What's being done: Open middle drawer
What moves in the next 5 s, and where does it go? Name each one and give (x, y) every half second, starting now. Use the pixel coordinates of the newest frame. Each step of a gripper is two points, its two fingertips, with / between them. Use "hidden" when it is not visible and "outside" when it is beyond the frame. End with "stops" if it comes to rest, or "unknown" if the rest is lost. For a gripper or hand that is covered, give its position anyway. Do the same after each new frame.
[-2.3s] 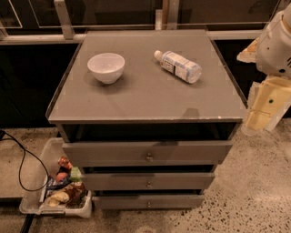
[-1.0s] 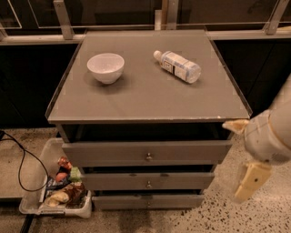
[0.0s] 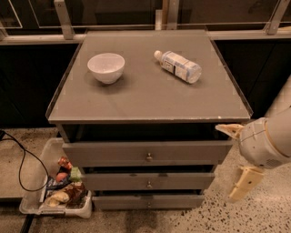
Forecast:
robot gripper: (216, 127)/(230, 199) (209, 129)/(219, 196) (202, 136)/(210, 200) (201, 136)/(209, 200) (195, 148)/(201, 210) (189, 160)/(194, 220) (187, 164)/(185, 219) (187, 163)/(183, 217) (187, 162)/(182, 215) (186, 166)/(180, 217) (187, 167)/(180, 215)

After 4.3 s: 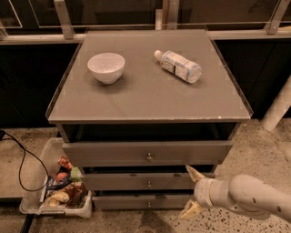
robot gripper: (186, 166)/(180, 217) (187, 167)/(180, 216) (187, 166)/(180, 212) (187, 165)/(180, 209) (185, 164)/(180, 208) (184, 165)/(180, 208) (182, 166)/(178, 200) (180, 169)/(177, 189) (179, 171)/(177, 184) (178, 173)/(177, 184) (177, 174)/(176, 183)

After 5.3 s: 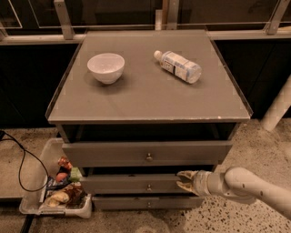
robot gripper: (177, 174)/(176, 182) (182, 175)/(181, 194) (186, 176)/(185, 205) (191, 181)/(188, 213) (194, 195)/(192, 217) (197, 210)/(195, 221) (180, 193)/(180, 204) (178, 180)/(184, 216) (181, 175)/(186, 215) (184, 169)/(188, 215) (186, 167)/(189, 214)

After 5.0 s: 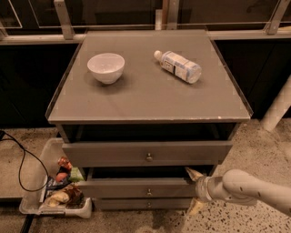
grey drawer with metal knob: (148, 184) (148, 184) (148, 185) (147, 190) (148, 190) (148, 190) (147, 191) (147, 192) (147, 194) stops
robot gripper: (186, 167)/(189, 214) (183, 174)/(183, 205) (182, 178)/(181, 193) (183, 187)/(182, 202) (182, 189)/(182, 204) (182, 189)/(182, 204) (182, 187)/(184, 212) (187, 189)/(189, 225) (189, 193)/(190, 225) (189, 198)/(189, 219) (189, 200)/(188, 217)

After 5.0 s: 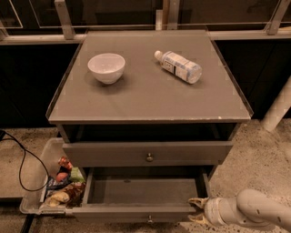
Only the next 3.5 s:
robot gripper: (189, 200)/(188, 217) (188, 202)/(193, 229) (187, 197)/(196, 231) (190, 202)/(195, 231) (189, 208)/(189, 224) stops

